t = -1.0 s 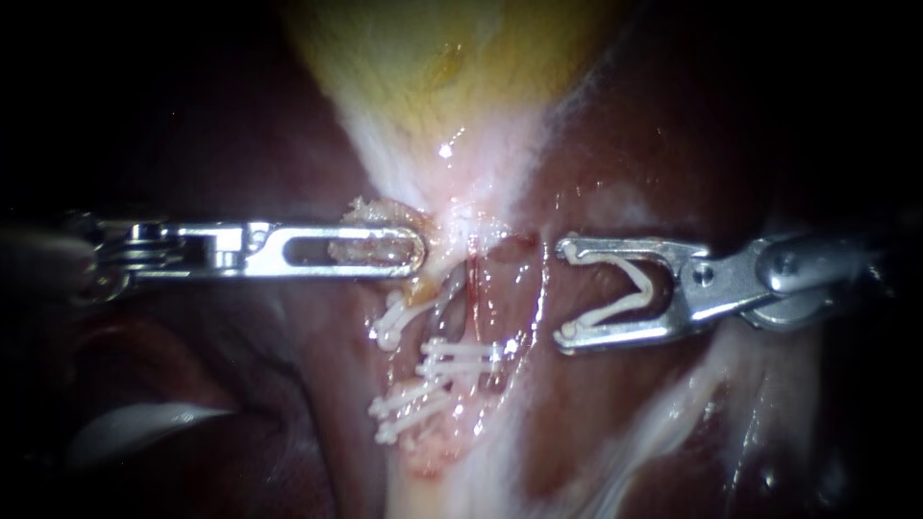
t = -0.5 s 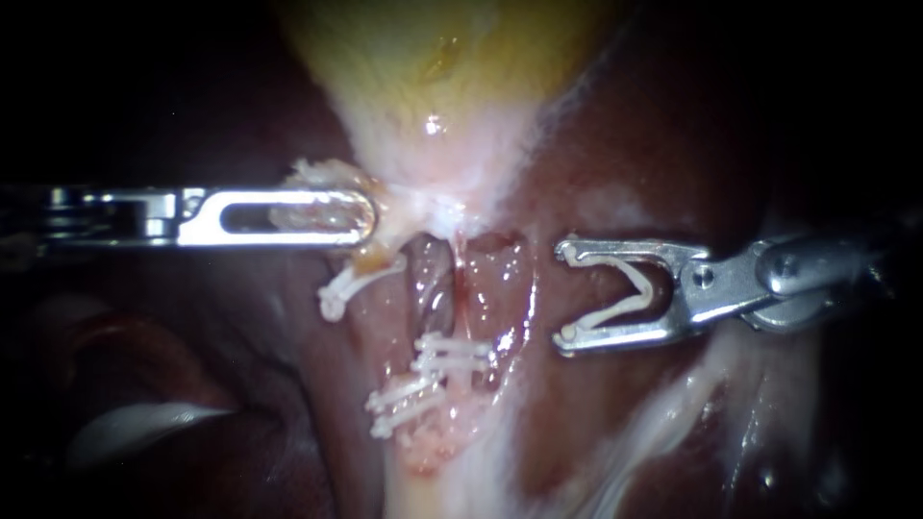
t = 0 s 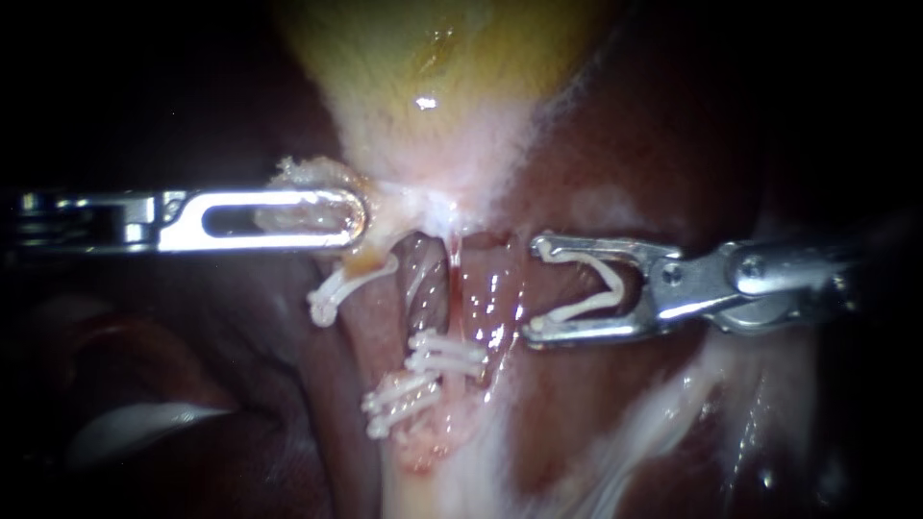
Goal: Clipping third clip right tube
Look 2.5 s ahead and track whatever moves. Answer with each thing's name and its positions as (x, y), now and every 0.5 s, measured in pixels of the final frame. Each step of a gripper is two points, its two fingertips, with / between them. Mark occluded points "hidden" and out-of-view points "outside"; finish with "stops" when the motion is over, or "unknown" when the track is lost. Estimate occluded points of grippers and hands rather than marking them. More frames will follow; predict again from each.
white surgical clip: (578, 290) (511, 298) (460, 298) (461, 295) (460, 292) (459, 288)
right gripper: (532, 244)/(525, 334) (475, 264)/(461, 339) (425, 267)/(411, 334) (422, 266)/(412, 330) (414, 263)/(409, 330) (410, 265)/(407, 316)

